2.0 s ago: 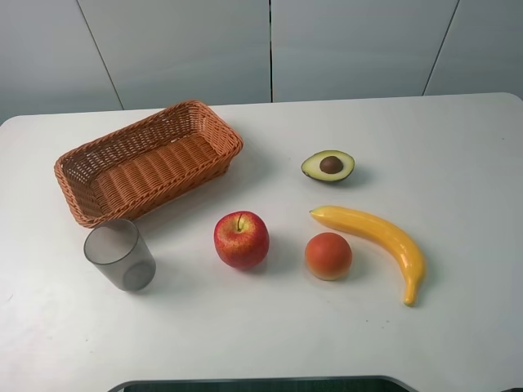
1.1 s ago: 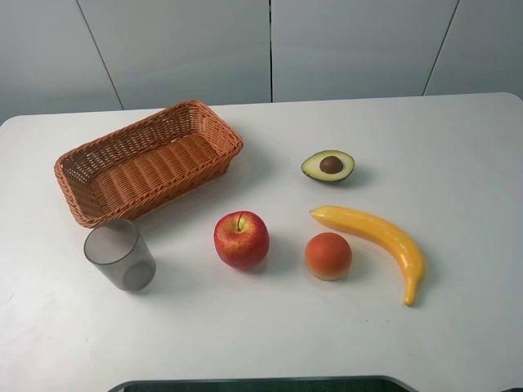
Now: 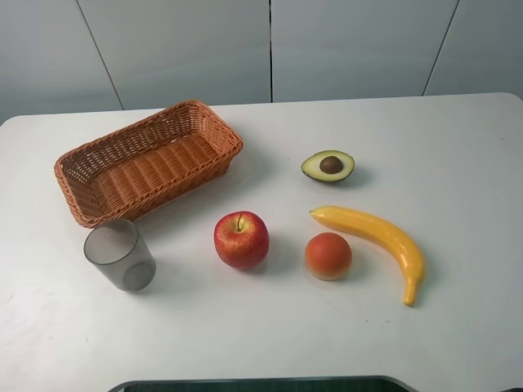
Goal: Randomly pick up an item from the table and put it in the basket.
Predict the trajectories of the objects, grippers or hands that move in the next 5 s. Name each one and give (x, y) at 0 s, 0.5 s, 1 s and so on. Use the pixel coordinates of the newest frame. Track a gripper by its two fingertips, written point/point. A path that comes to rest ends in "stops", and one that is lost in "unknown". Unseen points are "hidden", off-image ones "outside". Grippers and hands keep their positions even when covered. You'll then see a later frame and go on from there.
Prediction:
red apple: (241, 240) (241, 240) (241, 240) (241, 240) (241, 240) (241, 240) (241, 240) (241, 240) (242, 239) (243, 238) (218, 182)
black robot gripper: outside outside (441, 189)/(462, 152) (333, 201)/(345, 163) (253, 238)/(261, 196) (245, 242)/(257, 202) (244, 249)/(257, 209) (242, 257)/(255, 217) (243, 256)/(254, 222) (244, 255)/(254, 223) (215, 193)/(233, 164)

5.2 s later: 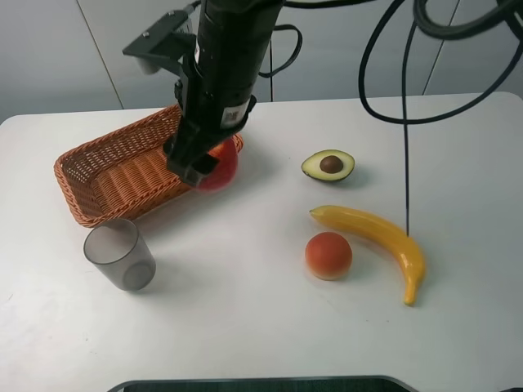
red apple: (209, 163) (163, 97) (172, 136) (172, 149) (148, 154) (133, 156) stops
black robot gripper: (206, 172)/(226, 144) (159, 113)/(181, 89) (167, 154)/(189, 127) (161, 152)/(195, 120) (195, 141)/(241, 111) (291, 138)/(351, 120) (392, 143)/(463, 140) outside outside outside outside

